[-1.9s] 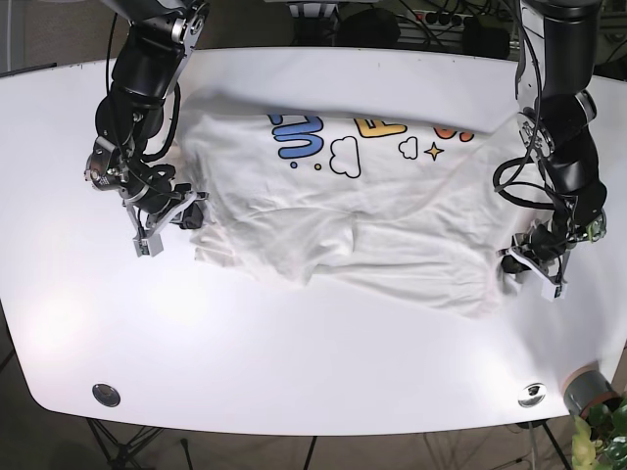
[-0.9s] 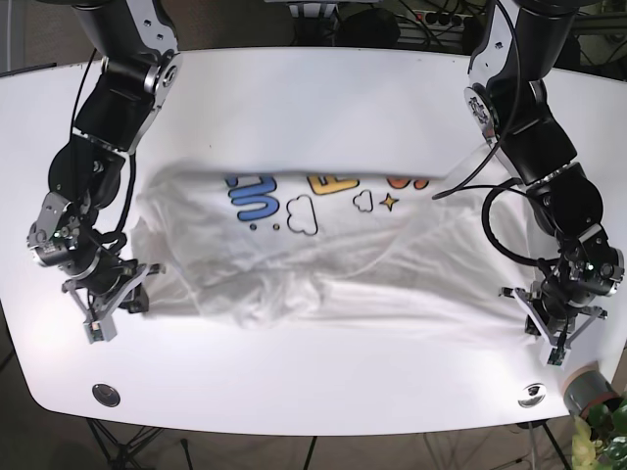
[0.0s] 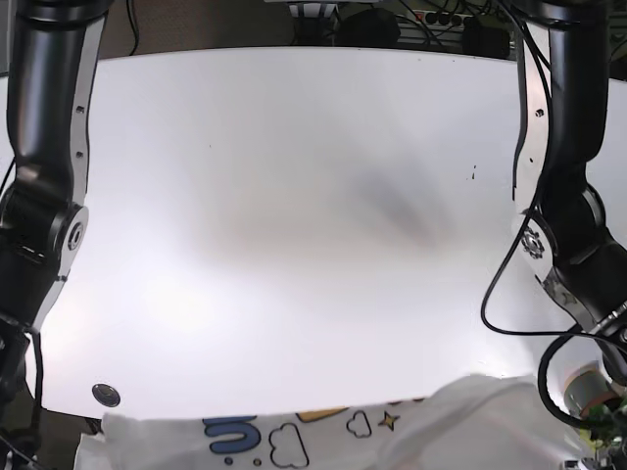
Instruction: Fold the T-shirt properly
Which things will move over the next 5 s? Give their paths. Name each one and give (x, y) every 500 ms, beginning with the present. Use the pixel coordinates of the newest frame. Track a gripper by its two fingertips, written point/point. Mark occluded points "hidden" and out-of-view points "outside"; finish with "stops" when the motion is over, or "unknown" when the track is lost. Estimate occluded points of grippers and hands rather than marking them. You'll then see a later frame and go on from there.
white printed T-shirt: (358, 438) (382, 421) (425, 399) (467, 377) (509, 354) (465, 345) (416, 338) (443, 292) (455, 272) (462, 254) (469, 235)
robot's left gripper: outside outside outside (604, 460)/(602, 460) (531, 468)/(530, 467) outside (429, 454)/(428, 453) (541, 319)/(513, 305) (594, 262)/(558, 251) (611, 210)/(576, 203) (611, 190)/(580, 186)
robot's right gripper: outside outside outside (100, 430)/(97, 431) (127, 357)/(125, 358) (148, 311)/(145, 311) (146, 304)/(144, 305) (173, 302)/(150, 306) (287, 300)/(247, 321) (364, 264)/(331, 290) (392, 240)/(361, 265)

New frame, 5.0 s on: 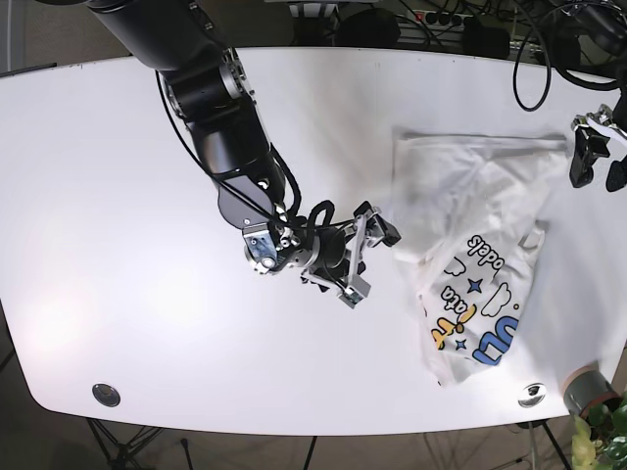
white printed T-shirt: (469, 235) (469, 235) (469, 235) (469, 235) (468, 236) (452, 241) stops
robot's left gripper: (611, 190)/(580, 186) (603, 185)/(572, 180) (602, 178)/(571, 173) (602, 178)/(572, 173) (602, 179)/(572, 174) (602, 190)/(570, 185) (573, 213)/(540, 204) (584, 210)/(551, 202) (591, 208)/(559, 201) (590, 209)/(557, 202) (590, 218)/(557, 210)
robot's right gripper: (392, 240)/(361, 265) (404, 236)/(373, 262) (398, 234)/(366, 256) (424, 204)/(396, 231) (405, 222)/(403, 223) (325, 246)/(324, 247) (299, 244)/(287, 250) (359, 251)/(321, 270) (389, 241)/(352, 259) (404, 233)/(368, 252) (384, 245)/(383, 245)

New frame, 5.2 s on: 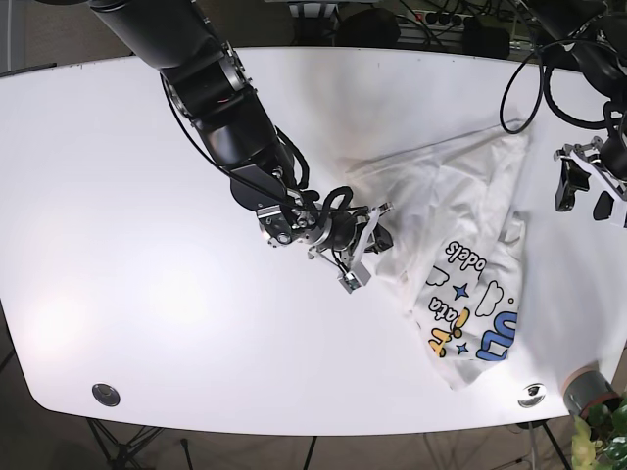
white printed T-shirt: (452, 241) (452, 241) (450, 241) (450, 241) (451, 241) (454, 247) (418, 241) (363, 217) (353, 215) (348, 219) (339, 220)
robot's left gripper: (595, 219)/(562, 211) (595, 217)/(561, 209) (597, 219)/(563, 210) (602, 213)/(569, 204) outside/(598, 192) (623, 202)/(589, 193) (612, 206)/(578, 196) (552, 214)/(518, 199) (515, 219)/(483, 200) (539, 212)/(505, 196) (509, 170)/(478, 150)
robot's right gripper: (384, 245)/(383, 245) (365, 238)/(363, 239) (349, 230)/(347, 231) (413, 183)/(381, 221) (428, 168)/(404, 211) (424, 183)/(422, 187) (350, 199)/(348, 202) (272, 184)/(269, 187) (270, 181)/(248, 196) (296, 229)/(256, 259) (343, 220)/(306, 257)

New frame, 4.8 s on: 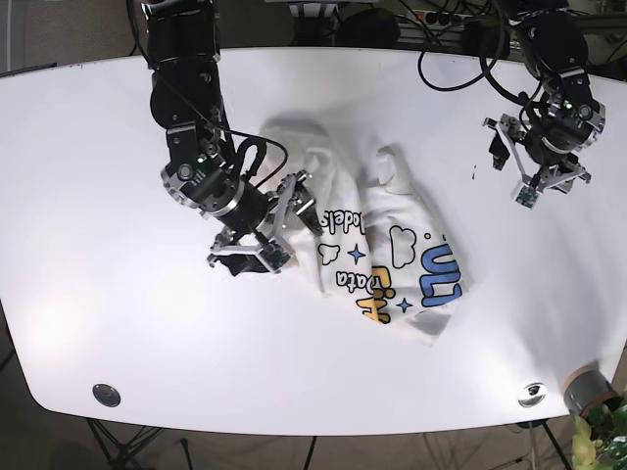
white printed T-shirt: (345, 222) (329, 216) (329, 216) (329, 217) (326, 221) (325, 244) (351, 356) (328, 405) (328, 361) (348, 287) (341, 274)
robot's left gripper: (530, 186)/(498, 169) (479, 165)/(447, 146) (523, 165)/(490, 149) (539, 163)/(506, 149) (539, 164)/(505, 150) (543, 180)/(509, 167) (527, 206)/(498, 198) (516, 214)/(487, 206) (516, 217)/(487, 208) (516, 215)/(488, 206) (539, 212)/(511, 204)
robot's right gripper: (316, 235)/(277, 266) (330, 207)/(297, 245) (393, 159)/(375, 203) (399, 150)/(382, 189) (385, 194)/(380, 202) (372, 266)/(369, 270) (337, 460)/(333, 466) outside outside (303, 361)/(299, 365) (250, 241)/(246, 244)

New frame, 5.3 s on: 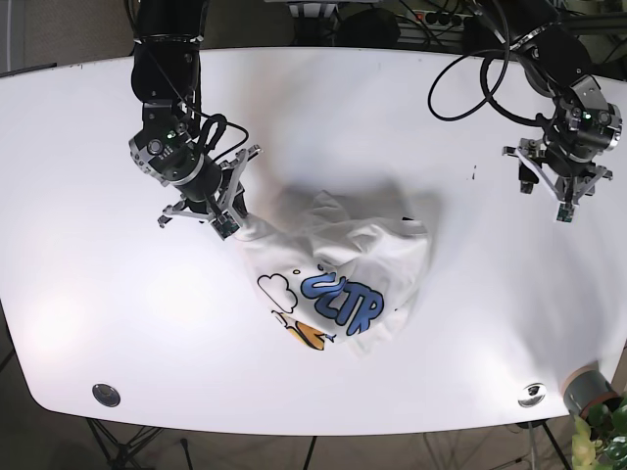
white printed T-shirt: (336, 274) (333, 271) (331, 269) (331, 269) (331, 269) (331, 268) (330, 268) (330, 268) (330, 269) (330, 292) (329, 348)
robot's left gripper: (552, 199)/(525, 193) (556, 191)/(530, 184) (556, 190)/(530, 184) (556, 190)/(529, 184) (553, 182)/(527, 175) (553, 183)/(527, 177) (553, 184)/(527, 178) (553, 184)/(527, 178) (553, 184)/(527, 178) (554, 185)/(528, 179) (568, 228)/(540, 221)
robot's right gripper: (238, 218)/(234, 220) (300, 207)/(256, 244) (387, 180)/(362, 233) (405, 185)/(391, 235) (391, 215)/(377, 252) (388, 238)/(371, 276) (383, 216)/(367, 253) (381, 214)/(364, 250) (368, 250)/(366, 254) (376, 348)/(374, 353) outside

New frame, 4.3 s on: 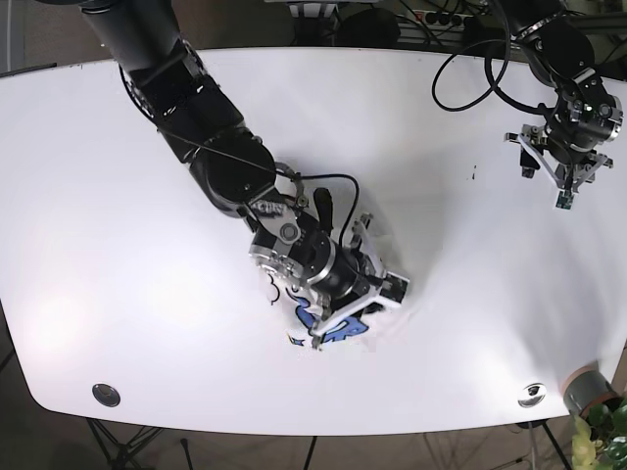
white printed T-shirt: (330, 269) (329, 325) (329, 381) (330, 403) (341, 287) (336, 260) (334, 258) (334, 258) (334, 258) (329, 259) (324, 260)
robot's left gripper: (554, 184)/(527, 178) (562, 208)/(534, 200) (564, 243)/(535, 235) (558, 246)/(529, 237) (550, 247)/(522, 237) (486, 250)/(459, 233) (482, 241)/(456, 224) (482, 238)/(456, 222) (482, 236)/(456, 220) (483, 234)/(457, 218) (475, 236)/(450, 219)
robot's right gripper: (374, 300)/(372, 304) (377, 447)/(374, 452) outside outside (333, 354)/(330, 358) (298, 305)/(279, 318) (285, 298)/(250, 323) (294, 280)/(257, 309) (290, 280)/(261, 303) (244, 312)/(242, 313) (227, 400)/(225, 402)

